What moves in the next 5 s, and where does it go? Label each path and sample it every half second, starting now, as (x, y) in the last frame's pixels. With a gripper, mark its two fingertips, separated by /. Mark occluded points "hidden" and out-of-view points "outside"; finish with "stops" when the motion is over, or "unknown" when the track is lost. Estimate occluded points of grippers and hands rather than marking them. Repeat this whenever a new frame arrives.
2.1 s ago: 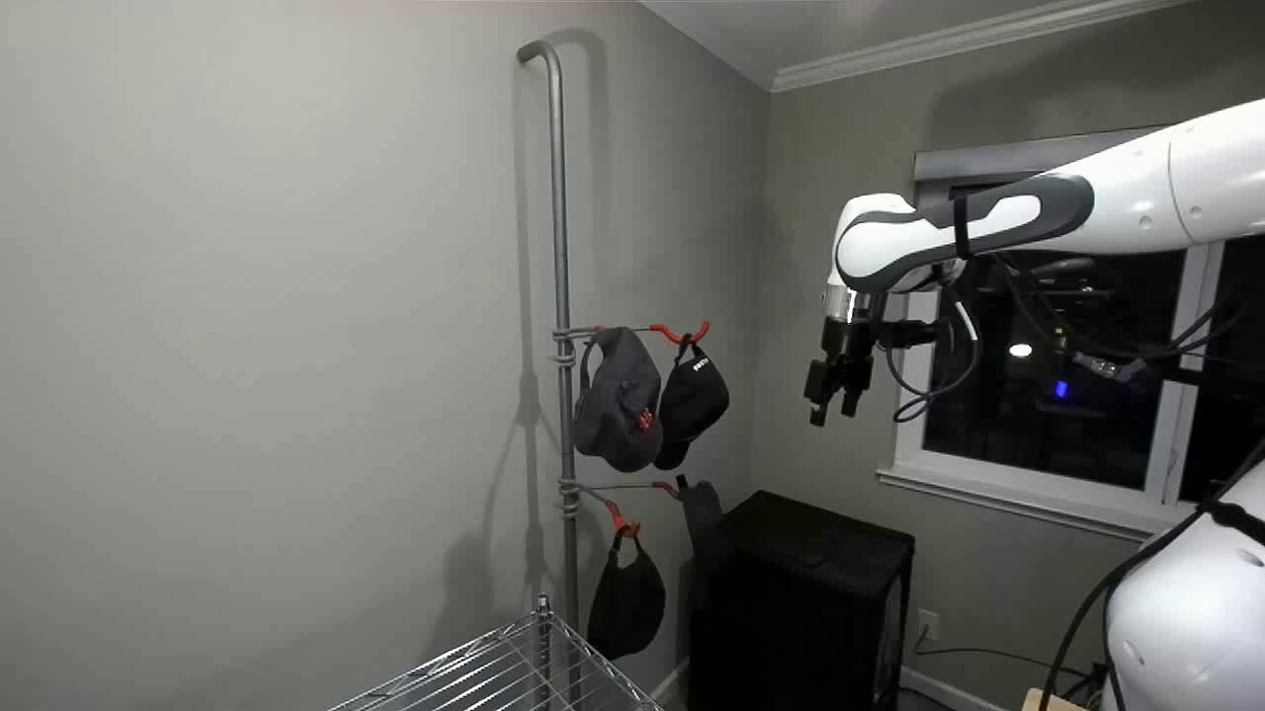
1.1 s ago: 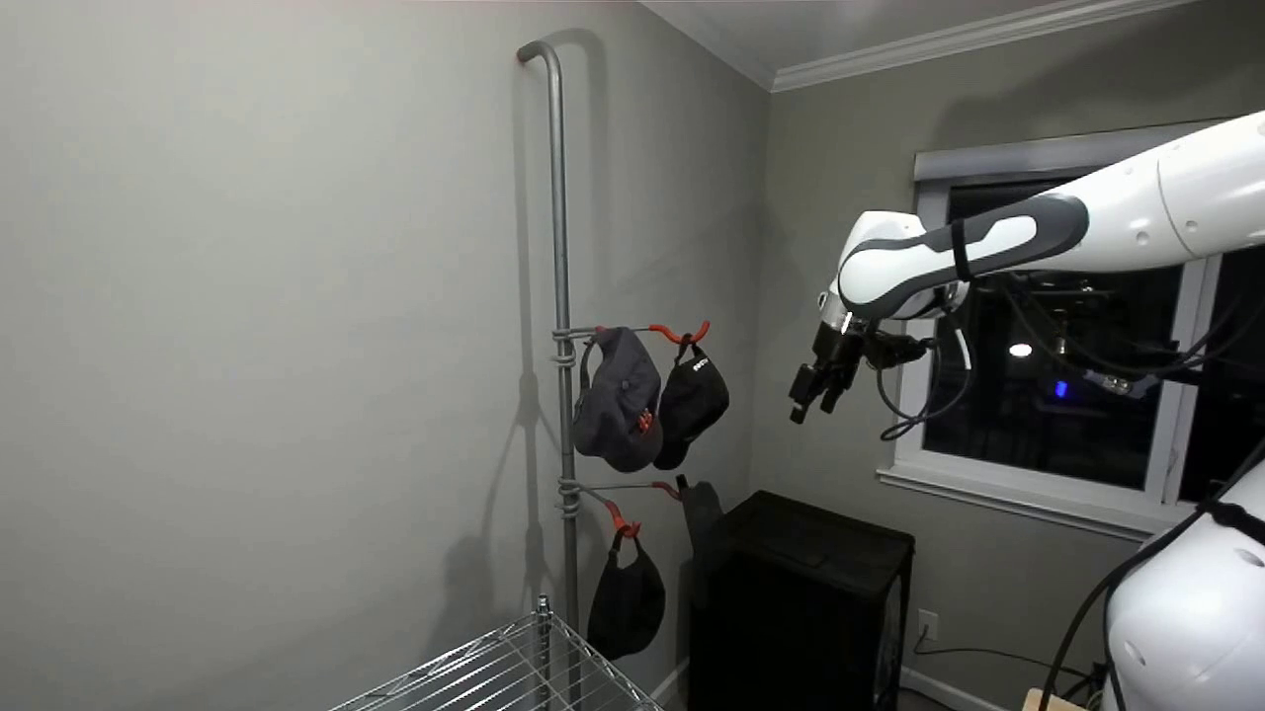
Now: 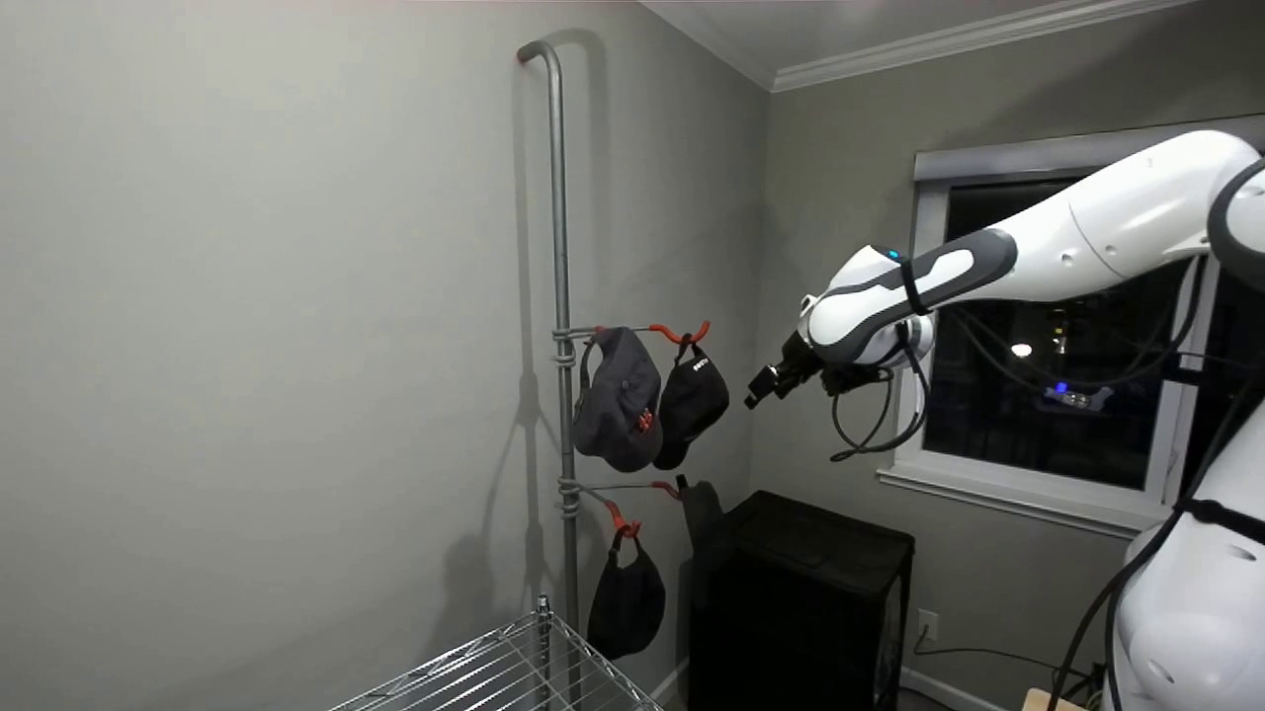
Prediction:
gripper: (778, 397)/(750, 405) (757, 372)/(729, 380) (740, 368)/(713, 374) (714, 383)/(697, 387) (705, 389)/(701, 390) (719, 372)/(717, 373) (764, 332)/(763, 332) (789, 311)/(785, 311) (783, 332)/(768, 333) (762, 357)/(740, 363) (741, 362)/(718, 372)

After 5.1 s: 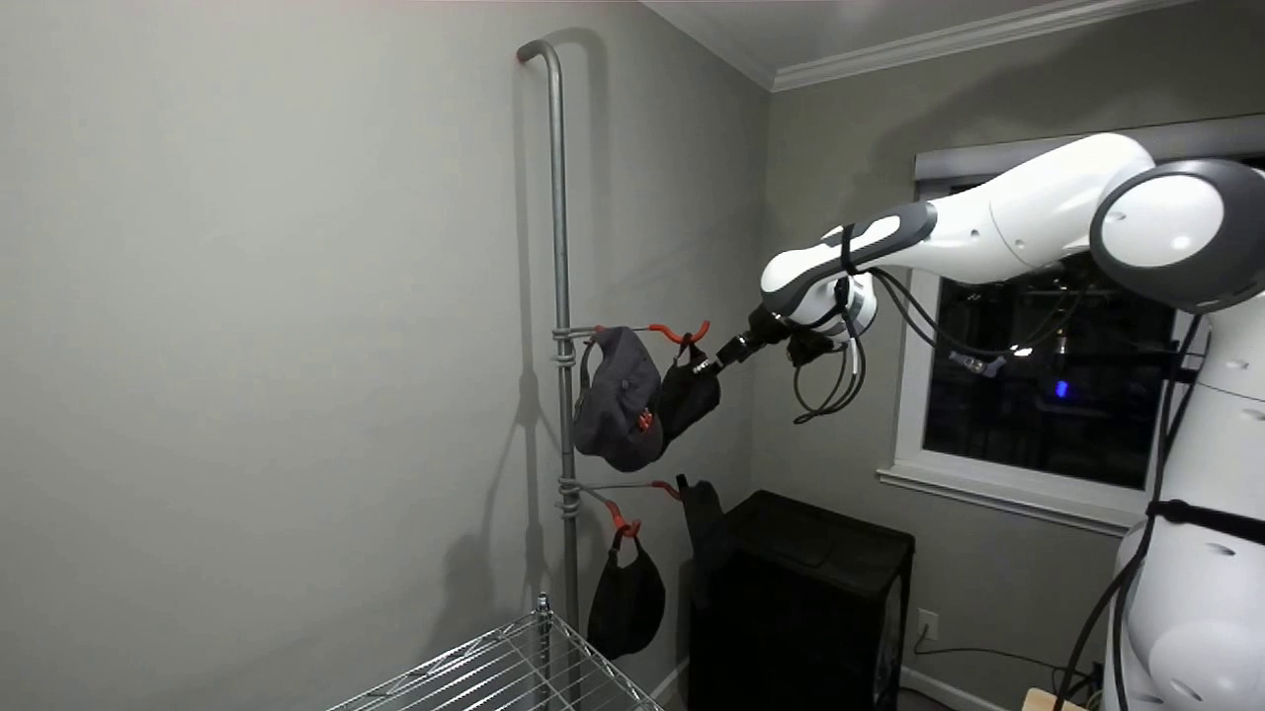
black cap with white lettering: (682, 397) (702, 404) (690, 400) (697, 400) (709, 397) (719, 372) (732, 337) (769, 348) (791, 408) (781, 474) (748, 527)
gripper: (738, 361)/(715, 372) (716, 362)/(693, 374) (703, 369)/(688, 376) (704, 367)/(701, 368) (718, 358)/(717, 358) (726, 328)/(725, 328) (741, 282)/(739, 282) (779, 294)/(777, 294) (791, 351)/(790, 352) (768, 411)/(767, 412) (739, 463)/(739, 465)

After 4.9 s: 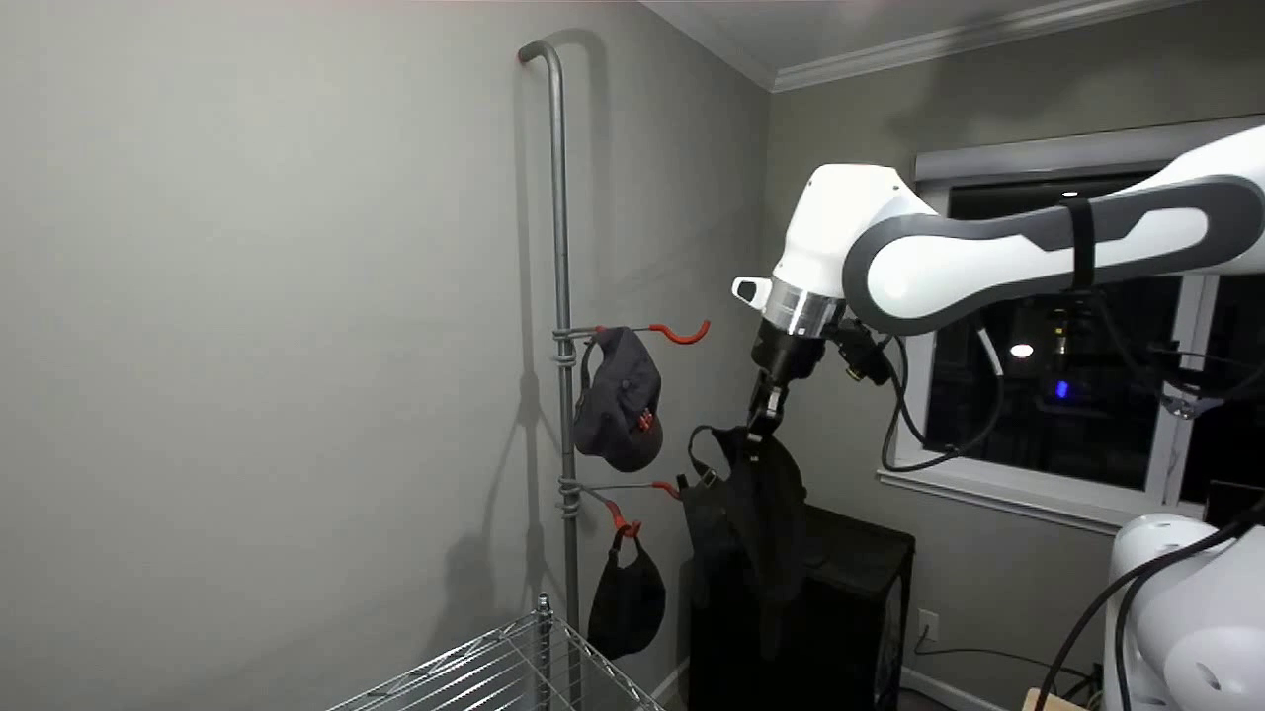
black cap with white lettering: (765, 521) (701, 543) (633, 563) (600, 592) (604, 621) (592, 631) (578, 638) (554, 659) (530, 691) stops
gripper: (748, 449)/(747, 451) (697, 480)/(697, 481) (625, 484)/(625, 486) (592, 511)/(590, 512) (602, 539)/(601, 541) (582, 552)/(581, 554) (568, 564)/(567, 566) (558, 567)/(550, 580) (572, 550)/(551, 585) (650, 514)/(632, 560) (723, 477)/(705, 517)

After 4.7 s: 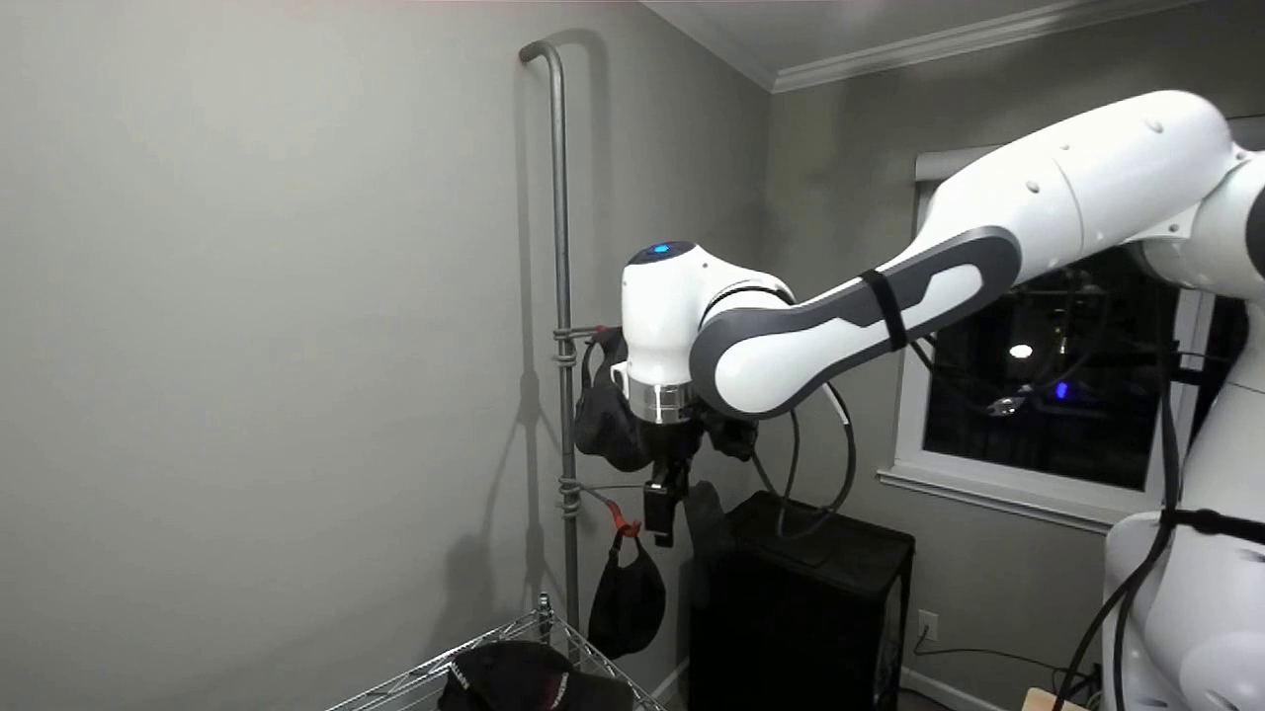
gripper: (680, 495)/(664, 540) (753, 461)/(734, 495) (790, 440)/(770, 464) (771, 446)/(751, 465) (765, 446)/(744, 464) (765, 447)/(744, 465) (766, 475)/(746, 495) (774, 508)/(754, 531) (759, 514)/(737, 534) (733, 516)/(707, 529) (717, 522)/(699, 529)

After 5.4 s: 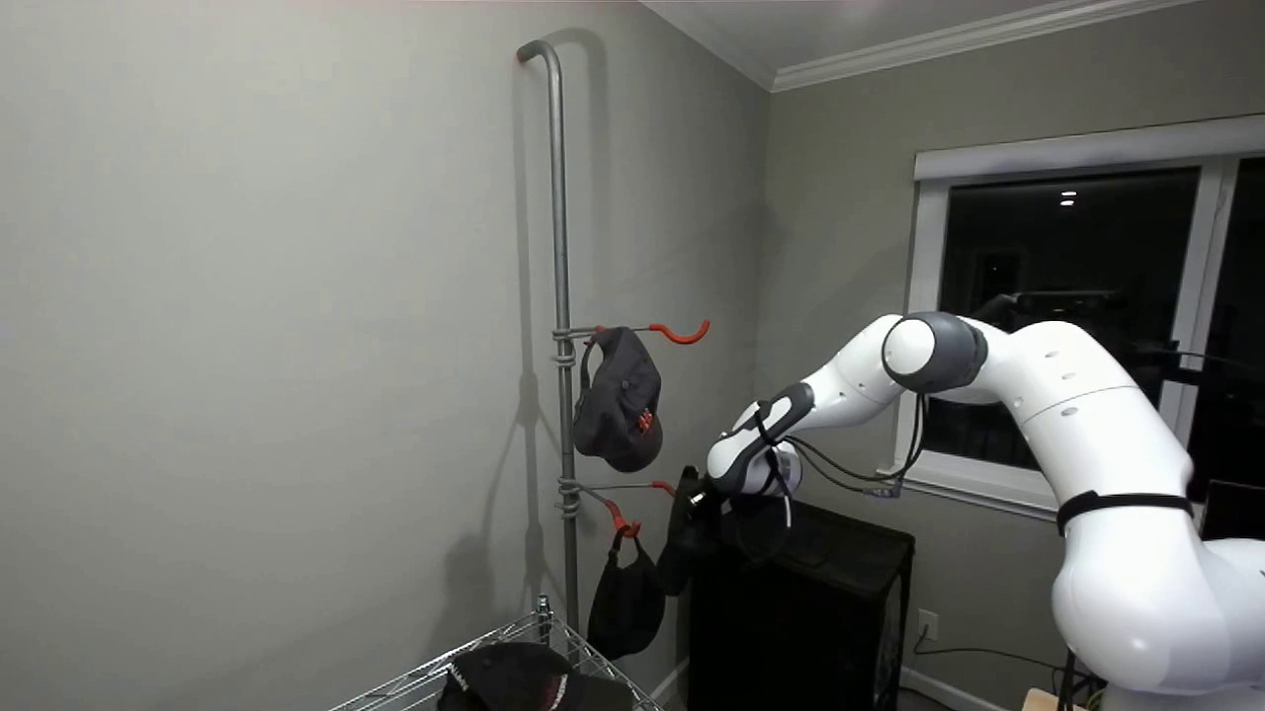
plain dark grey cap: (688, 531) (685, 525) (692, 515) (702, 506) (713, 496) (727, 485) (747, 468) (727, 474) (691, 487) (647, 509) (591, 545)
gripper: (697, 521)/(689, 524) (690, 512)/(689, 512) (692, 501)/(690, 502) (708, 500)/(707, 500) (717, 477)/(716, 478) (729, 462)/(728, 463) (746, 444)/(745, 445) (724, 451)/(723, 452) (696, 461)/(696, 462) (652, 481)/(652, 482) (584, 519)/(584, 521)

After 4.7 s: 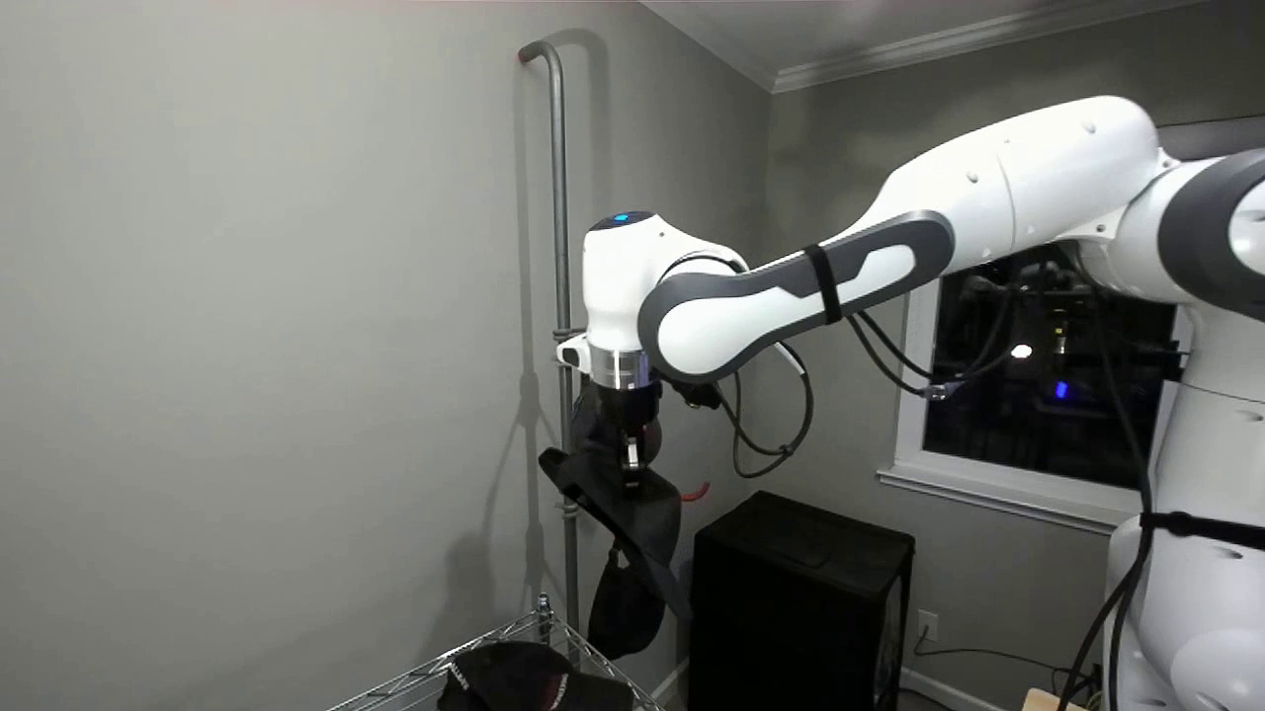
plain dark grey cap: (630, 515) (575, 560) (571, 612) (554, 640) (536, 668) (537, 688) stops
gripper: (632, 491)/(632, 492) (568, 532)/(568, 534) (559, 576)/(558, 578) (537, 623)/(536, 626) (523, 636)/(523, 639) (508, 608)/(504, 639) (508, 550)/(498, 605) (516, 451)/(493, 499) (560, 418)/(521, 456) (591, 413)/(543, 439) (611, 397)/(562, 419)

